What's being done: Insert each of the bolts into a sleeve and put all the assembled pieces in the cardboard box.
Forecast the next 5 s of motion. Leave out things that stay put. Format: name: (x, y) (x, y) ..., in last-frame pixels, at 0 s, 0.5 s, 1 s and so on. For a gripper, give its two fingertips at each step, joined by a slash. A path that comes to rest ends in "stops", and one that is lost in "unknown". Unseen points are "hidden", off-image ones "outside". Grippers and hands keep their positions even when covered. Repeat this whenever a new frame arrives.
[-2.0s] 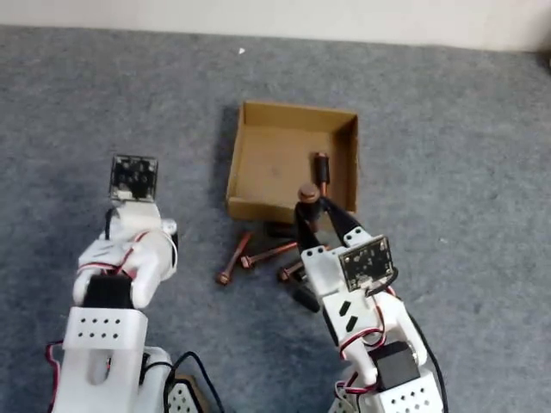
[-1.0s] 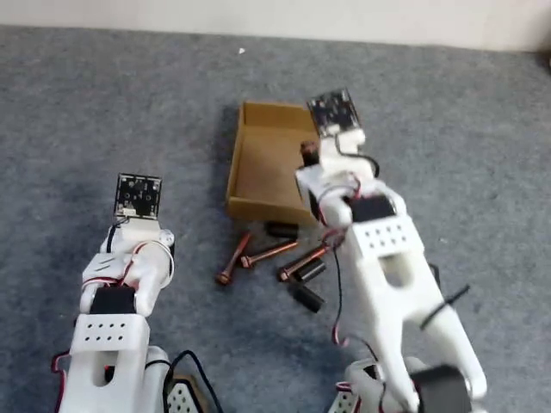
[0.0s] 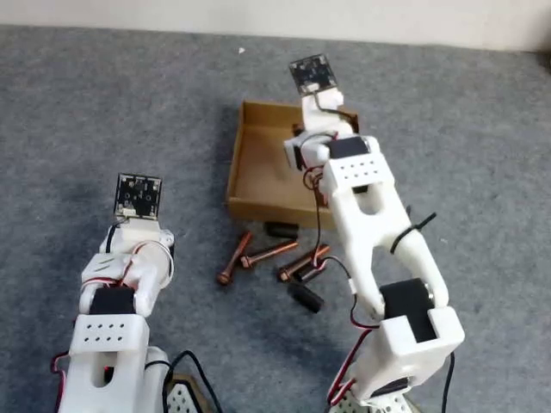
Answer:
copper bolt in black sleeve: (300, 151) (299, 176) hidden (271, 182) (255, 186) stops
copper bolt in black sleeve: (324, 179) (329, 182) (340, 182) stops
copper bolt: (234, 258) (234, 258) (234, 258) (234, 258) (234, 258) (234, 258) (234, 258) (234, 258) (234, 258) hidden (213, 248)
black sleeve: (307, 298) (307, 298) (307, 298) hidden hidden hidden hidden (346, 246) stops
left gripper: (147, 227)/(154, 227) (144, 227)/(151, 227) (143, 227)/(150, 227) (143, 227)/(150, 227) (143, 227)/(150, 227) (143, 226)/(150, 227) (166, 231)/(177, 235) (215, 244)/(230, 254) (225, 248)/(242, 260) (231, 253)/(241, 259) (213, 249)/(222, 249)
right gripper: (292, 151)/(313, 145) (302, 159)/(325, 153) (290, 238)/(311, 226) (295, 294)/(316, 278) (298, 299)/(315, 285) (306, 290)/(320, 279) (326, 266)/(342, 260) (337, 247)/(356, 243) stops

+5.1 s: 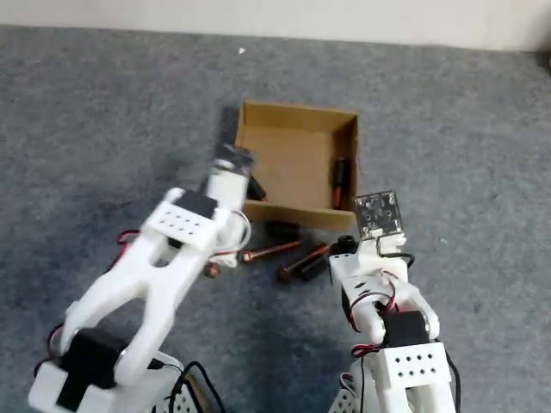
copper bolt: (213, 248) (196, 251) (186, 254) (189, 256) (186, 256) (186, 256) (185, 256) (185, 256) (187, 256) (192, 250) hidden
left gripper: (208, 248)/(218, 247) (192, 252)/(201, 248) (181, 256)/(190, 249) (180, 258)/(193, 247) (176, 253)/(199, 239) (179, 247)/(195, 247) (181, 241)/(191, 256) (184, 238)/(188, 263) (186, 243)/(186, 268) (197, 247)/(195, 261) (200, 242)/(200, 252)

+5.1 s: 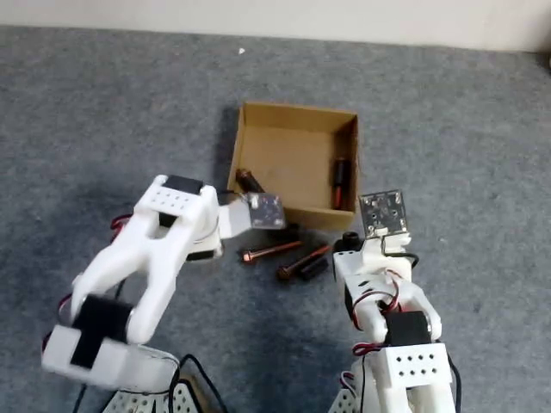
copper bolt: hidden hidden (186, 197) (187, 191) (181, 178) (199, 182) (224, 190) (246, 200) (257, 216) (268, 219) (270, 221)
black sleeve: (350, 243) (350, 243) (350, 243) (330, 245) (289, 223) (275, 218) (270, 219) (265, 221) (265, 222) (269, 222) (270, 222)
left gripper: (201, 240)/(201, 250) (191, 221)/(197, 229) (183, 200)/(191, 203) (176, 182)/(188, 178) (164, 172)/(179, 163) (184, 176)/(198, 167) (211, 184)/(224, 176) (235, 194)/(248, 187) (247, 214)/(261, 209) (251, 221)/(273, 222) (242, 232)/(263, 239)
right gripper: (340, 244)/(360, 240) (340, 244)/(360, 240) (340, 244)/(360, 240) (319, 247)/(339, 241) (277, 225)/(297, 216) (263, 220)/(283, 210) (258, 221)/(276, 209) (253, 222)/(271, 209) (254, 224)/(272, 212) (257, 221)/(278, 208) (257, 221)/(279, 207)

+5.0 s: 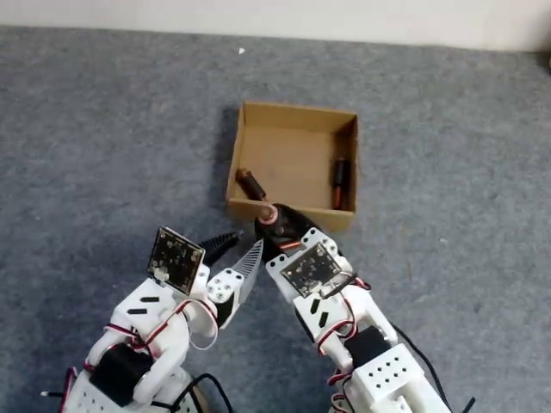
copper bolt: (270, 221) (276, 218) (290, 213) (308, 222) (318, 210) (327, 169) (327, 167) (324, 180) stops
black sleeve: (270, 222) (276, 218) (290, 213) (308, 223) (318, 212) (327, 169) (326, 164) hidden (323, 176) stops
left gripper: (242, 232)/(263, 239) (222, 223)/(232, 225) (192, 224)/(198, 224) (174, 233)/(180, 234) (172, 237)/(178, 238) stops
right gripper: (257, 221)/(279, 207) (264, 217)/(285, 204) (276, 211)/(298, 199) (295, 221)/(317, 213) (305, 212)/(328, 206) (316, 170)/(336, 166) (317, 165)/(337, 161) (315, 171)/(338, 168) (317, 194)/(342, 189) (315, 235)/(339, 237) (310, 255)/(330, 266)

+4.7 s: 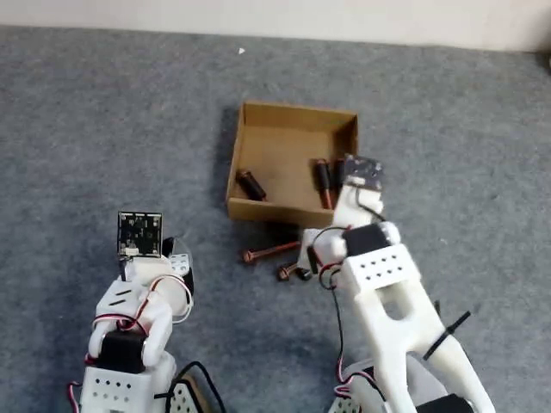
copper bolt: (270, 251) (270, 251) (270, 251) (270, 251) (270, 251) (270, 251) (270, 251) (270, 251) (267, 248) (259, 241) (236, 237)
left gripper: (172, 237)/(178, 238) (172, 237)/(178, 238) (172, 237)/(178, 238) (174, 237)/(180, 238) (177, 236)/(183, 237) (180, 235)/(186, 236) (201, 241)/(209, 239) (233, 251)/(244, 244) (242, 253)/(255, 244) (218, 244)/(231, 238) (200, 241)/(219, 237)
right gripper: (313, 251)/(336, 259) (308, 257)/(326, 270) (306, 261)/(319, 277) (317, 260)/(326, 273) (336, 253)/(346, 266) (355, 246)/(366, 259) (367, 243)/(378, 255) (374, 242)/(386, 254) (378, 241)/(390, 253) stops

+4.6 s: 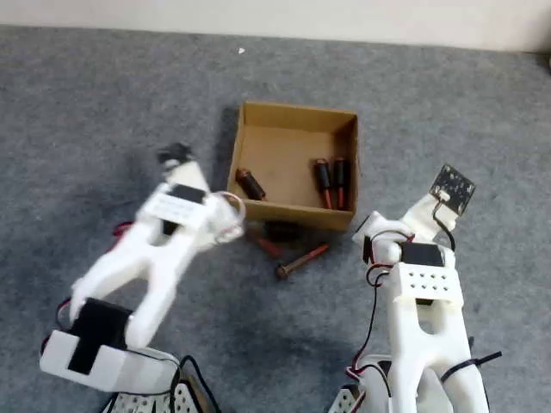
copper bolt: (257, 239) (231, 237) (204, 235) (185, 230) (176, 222) (171, 211) (169, 198) (167, 184) (200, 188) (220, 194) (220, 194)
black sleeve: hidden hidden hidden hidden hidden hidden hidden (275, 222) (258, 228) (251, 227) (251, 228)
left gripper: (213, 243)/(226, 237) (197, 241)/(217, 237) (182, 239)/(208, 237) (171, 231)/(198, 230) (168, 213)/(185, 213) (165, 199)/(176, 197) (161, 188)/(174, 183) (157, 178)/(171, 170) (189, 183)/(203, 173) (209, 190)/(224, 180) (209, 190)/(224, 180)
right gripper: (378, 241)/(390, 253) (378, 241)/(390, 253) (378, 241)/(390, 253) (378, 241)/(390, 253) (378, 241)/(390, 253) (360, 239)/(374, 248) (316, 233)/(333, 234) (272, 228)/(292, 220) (246, 232)/(267, 220) (238, 231)/(259, 218) (238, 231)/(259, 218)

